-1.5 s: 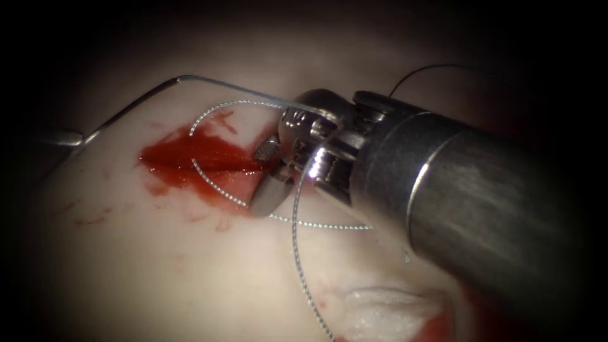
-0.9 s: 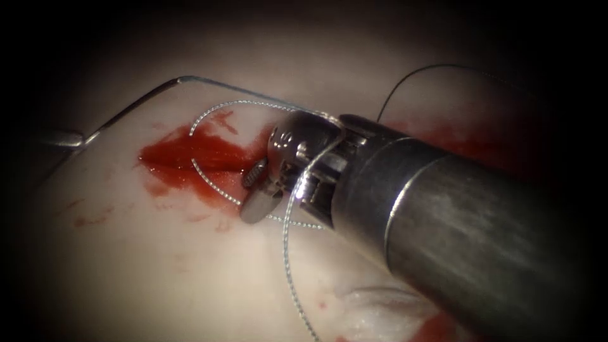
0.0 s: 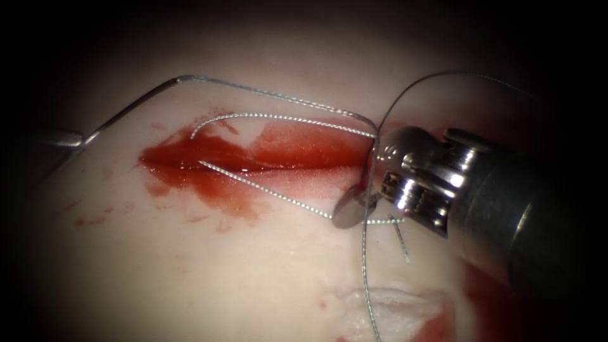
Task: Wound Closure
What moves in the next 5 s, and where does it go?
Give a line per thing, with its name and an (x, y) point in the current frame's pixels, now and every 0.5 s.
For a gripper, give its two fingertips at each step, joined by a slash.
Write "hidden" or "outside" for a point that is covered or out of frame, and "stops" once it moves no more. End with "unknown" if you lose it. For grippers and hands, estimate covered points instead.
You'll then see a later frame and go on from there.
curved suture needle: (109, 124) (109, 124) (109, 124) (109, 124) (109, 124) (108, 123) (67, 134) (64, 165) (61, 161) stops
braided suture thread: (350, 174) (355, 178) (361, 182) (359, 189) (362, 194) (362, 194) (356, 197) (346, 207) (344, 203) (348, 204) (354, 205)
left gripper: (84, 137)/(83, 143) (84, 137)/(83, 143) (84, 137)/(83, 143) (84, 137)/(83, 143) (84, 137)/(83, 143) (83, 137)/(82, 143) (46, 143)/(45, 149) (45, 171)/(45, 178) (42, 167)/(42, 174) (40, 165)/(40, 172) (40, 163)/(40, 169)
right gripper: (336, 223)/(340, 217) outside outside outside outside (459, 233)/(466, 178) (326, 255)/(332, 190) (271, 244)/(273, 214) (260, 232)/(264, 181) (296, 221)/(297, 212) (418, 235)/(418, 228)

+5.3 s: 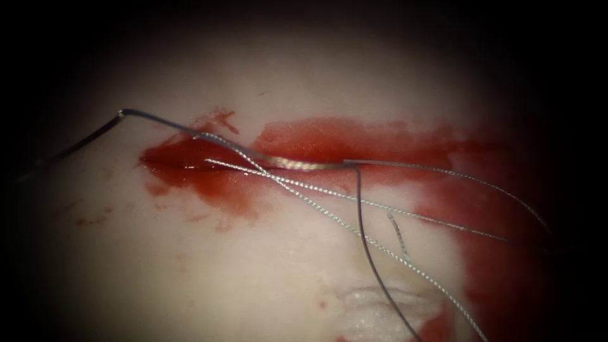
braided suture thread: (357, 207) (352, 208) (348, 210) (350, 212) (354, 214) (353, 219) (353, 219) (353, 219) (343, 219) (335, 218) (339, 214)
right gripper: (509, 243)/(509, 237) outside outside outside outside outside (506, 209)/(523, 158) (292, 220)/(304, 156) (252, 242)/(255, 187) (232, 234)/(234, 184) (268, 222)/(270, 188)

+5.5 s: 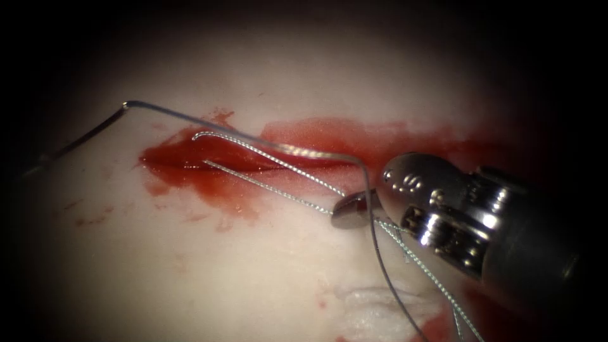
braided suture thread: (350, 210) (349, 201) (347, 192) (340, 190) (330, 190) (330, 190) (330, 190) (330, 190) (330, 190) (328, 195) (328, 196)
right gripper: (333, 221)/(333, 212) (450, 250)/(450, 242) (527, 267)/(527, 261) outside outside outside outside outside outside outside (513, 161)/(537, 106)

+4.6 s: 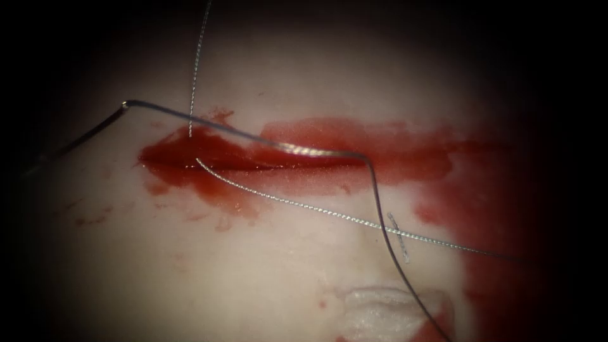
curved suture needle: (63, 151) (66, 152) (66, 152) (67, 152) (67, 152) (67, 152) (67, 152) (67, 152) (76, 146) (91, 137) (107, 127)
braided suture thread: (328, 196) (328, 196) (327, 196) (322, 198) (317, 199) (316, 201) (318, 203) (320, 207) (321, 205) (321, 199) (321, 193)
left gripper: (46, 157)/(46, 163) (47, 158)/(47, 164) (48, 158)/(48, 164) (49, 158)/(49, 164) (49, 158)/(49, 164) (49, 158)/(49, 164) (49, 158)/(49, 164) (49, 158)/(49, 164) (59, 154)/(58, 161) (74, 148)/(73, 155) (89, 141)/(87, 149)
right gripper: outside (513, 161)/(537, 106) (333, 155)/(351, 105) (247, 191)/(254, 163) (235, 208)/(239, 188) (247, 209)/(248, 200) (269, 221)/(270, 212) (291, 234)/(293, 224) (329, 223)/(331, 200) (378, 198)/(380, 152) (427, 173)/(428, 105)

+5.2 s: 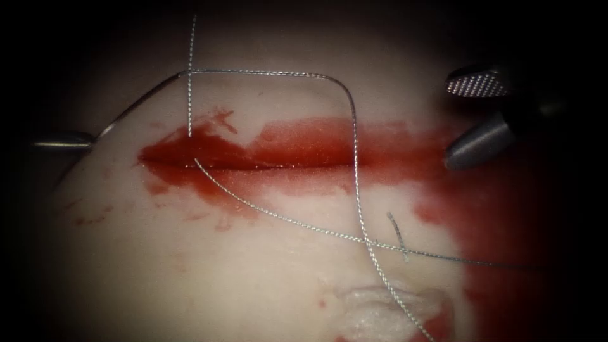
curved suture needle: (113, 123) (145, 121) (161, 123) (176, 122) (188, 121) (200, 121) (210, 108) (219, 91) (222, 83) (213, 85) (205, 89)
braided suture thread: (321, 190) (324, 183) (333, 181) (333, 179) (333, 179) (334, 180) stops
left gripper: (95, 139)/(93, 146) (131, 134)/(134, 144) (147, 141)/(155, 156) (159, 148)/(165, 164) (129, 132)/(154, 166) (100, 115)/(143, 168) (125, 134)/(145, 162) (171, 154)/(171, 162) (196, 155)/(196, 161) (198, 158)/(198, 162) (196, 163)/(195, 168)
right gripper: (447, 162)/(447, 85) (234, 199)/(239, 159) (183, 131)/(216, 85) (161, 106)/(201, 67) (174, 91)/(199, 63) (187, 75)/(196, 60) (199, 52)/(200, 41) (211, 30)/(213, 20) (217, 18)/(219, 10) (206, 21)/(208, 13) (197, 25)/(199, 16)

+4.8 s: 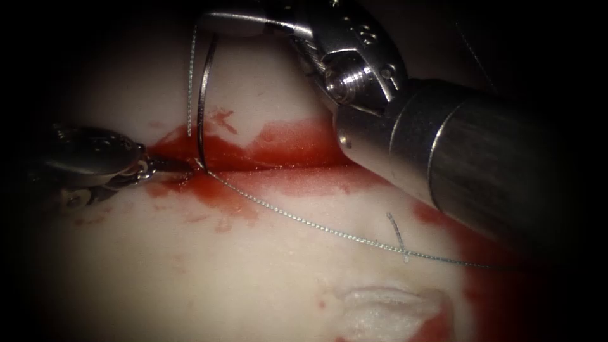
curved suture needle: (204, 89) (206, 89) (208, 91) (210, 88) (206, 81) (195, 85) (191, 96) (190, 103) (189, 110) stops
left gripper: (197, 167)/(196, 172) (195, 156)/(193, 161) (191, 155)/(189, 161) (171, 173)/(168, 176) (167, 175)/(163, 179) (173, 175)/(170, 179) stops
right gripper: (197, 25)/(199, 16) (199, 25)/(201, 16) (199, 27)/(201, 18) (201, 25)/(203, 17) (194, 20)/(197, 11) (177, 26)/(179, 15) (163, 44)/(164, 29) (156, 57)/(156, 40) (153, 66)/(152, 49) (150, 75)/(149, 57) (153, 70)/(152, 52)

